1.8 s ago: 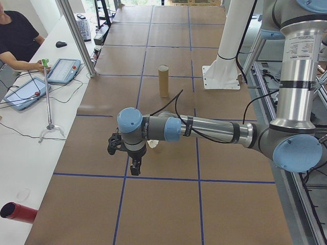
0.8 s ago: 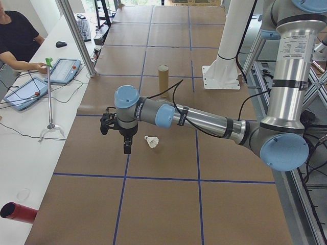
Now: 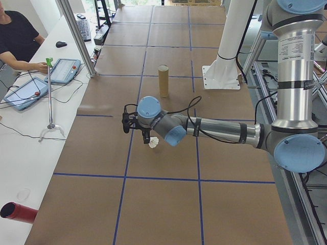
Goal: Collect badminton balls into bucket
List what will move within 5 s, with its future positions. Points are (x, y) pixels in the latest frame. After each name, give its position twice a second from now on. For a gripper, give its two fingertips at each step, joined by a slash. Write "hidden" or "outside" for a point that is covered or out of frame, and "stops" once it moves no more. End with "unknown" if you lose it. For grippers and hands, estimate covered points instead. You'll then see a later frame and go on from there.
black robot gripper: (146, 143)/(148, 139) (152, 149)/(153, 141) (158, 153)/(157, 142) (156, 147)/(156, 137) (154, 146)/(155, 136) (152, 146)/(153, 136) (150, 145)/(151, 136) (152, 143)/(152, 138) (152, 135)/(153, 132) (152, 118)/(152, 115) (154, 99)/(155, 96)

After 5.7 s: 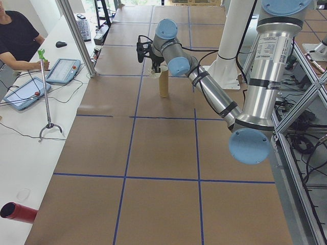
white shuttlecock: (155, 73) (158, 63) (161, 52) (163, 51) (164, 56) (164, 59) (164, 60) (163, 65) stops
black robot gripper: (156, 73)/(157, 71) (158, 62)/(160, 61) (160, 52)/(162, 51) (163, 50)/(164, 49) (164, 55)/(166, 54) (165, 58)/(166, 57) (165, 59)/(166, 59) (164, 59)/(166, 58) (157, 58)/(159, 57) (147, 62)/(148, 61) (136, 76)/(135, 73)

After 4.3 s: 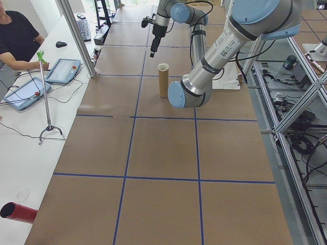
black robot gripper: (151, 57)/(153, 56) (140, 71)/(140, 68) (129, 84)/(127, 81) (124, 111)/(120, 108) (125, 142)/(123, 138) (128, 173)/(128, 169) (135, 181)/(135, 176) (142, 185)/(142, 181) (145, 187)/(146, 183) (144, 187)/(145, 182) (143, 186)/(144, 181)

